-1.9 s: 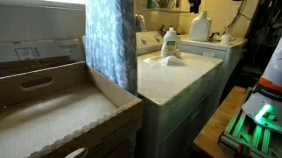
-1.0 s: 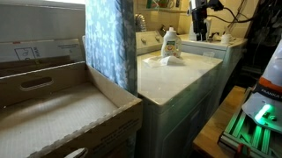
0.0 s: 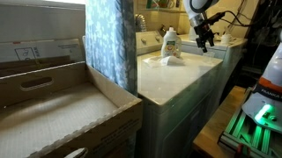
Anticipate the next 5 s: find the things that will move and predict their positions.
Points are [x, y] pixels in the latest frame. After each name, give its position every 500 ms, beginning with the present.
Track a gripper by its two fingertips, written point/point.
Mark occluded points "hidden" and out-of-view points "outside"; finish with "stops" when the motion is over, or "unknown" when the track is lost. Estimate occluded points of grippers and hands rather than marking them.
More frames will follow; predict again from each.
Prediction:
clear plastic measuring cup: [208, 57] [206, 56] [204, 56] [200, 56] [186, 55] [178, 56] [175, 57] stops
gripper: [212, 46]/[206, 52] [208, 50]/[201, 56] [207, 56]/[202, 60] [199, 55]/[198, 56] [184, 53]/[184, 53] [176, 56]/[175, 57] [173, 55]/[169, 60] [175, 51]/[168, 56] [180, 47]/[171, 51] [182, 47]/[172, 51] [181, 48]/[169, 51]

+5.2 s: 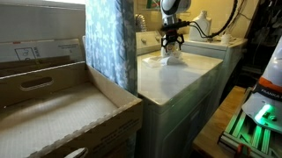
clear plastic measuring cup: [175, 56] [176, 56] [177, 56] [181, 56] [182, 57] [182, 57] [182, 56] [183, 55] [188, 50] [198, 42] [205, 26]
gripper: [180, 50]/[168, 52] [183, 53]/[170, 55] [181, 53]/[174, 54] [185, 46]/[184, 47] [192, 46]/[183, 49] [188, 50]/[176, 52] [187, 54]/[175, 56] [185, 56]/[176, 58] [196, 49]/[187, 52] [206, 38]/[196, 43] [214, 23]/[204, 27]

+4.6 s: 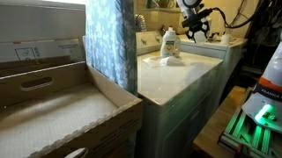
clear plastic measuring cup: [200, 40] [207, 22] [207, 12] [206, 6] hidden hidden hidden hidden hidden hidden hidden
gripper: [206, 38]/[196, 42] [215, 18]/[205, 22] [212, 7]/[203, 10] [212, 4]/[203, 6] outside [208, 1]/[200, 1] [206, 4]/[198, 4] [208, 6]/[201, 6] [207, 9]/[200, 9] stops

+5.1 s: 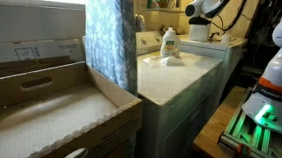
gripper: [208, 9]/[201, 9] [208, 9]/[201, 10] [209, 10]/[201, 10] [210, 11]/[201, 11] [212, 12]/[202, 11] [215, 8]/[205, 7] [214, 9]/[204, 8] [210, 12]/[200, 11] [208, 11]/[198, 11] [208, 9]/[198, 9] [215, 1]/[205, 3]

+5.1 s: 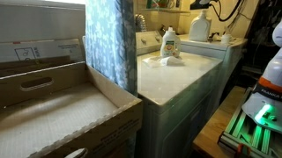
white bottle cap: [226, 39] [226, 39] [226, 39] [226, 39] [226, 39] [226, 39] [226, 39] [225, 39] [223, 38] [220, 34] [208, 29]
gripper: [216, 0]/[206, 2] outside outside/[217, 2] [226, 4]/[212, 7] [238, 17]/[224, 21] [236, 26]/[223, 29] [229, 31]/[217, 33] [225, 36]/[216, 37] [220, 37]/[218, 38] [215, 32]/[215, 32] [202, 28]/[201, 28]

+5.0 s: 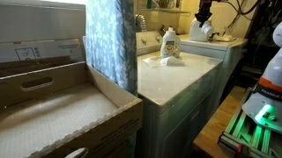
white bottle cap: [208, 29] [197, 32] [187, 37] [180, 44] [177, 52] [176, 58] [176, 59] [176, 59] [178, 58] [180, 54] [181, 52]
gripper: [202, 28]/[201, 28] [196, 28]/[196, 28] [180, 34]/[180, 34] [175, 40]/[175, 40] [172, 44]/[169, 43] [175, 43]/[169, 40] [184, 46]/[178, 44] [182, 52]/[178, 51] [181, 57]/[179, 57] [184, 50]/[184, 51] [182, 50]/[182, 50]

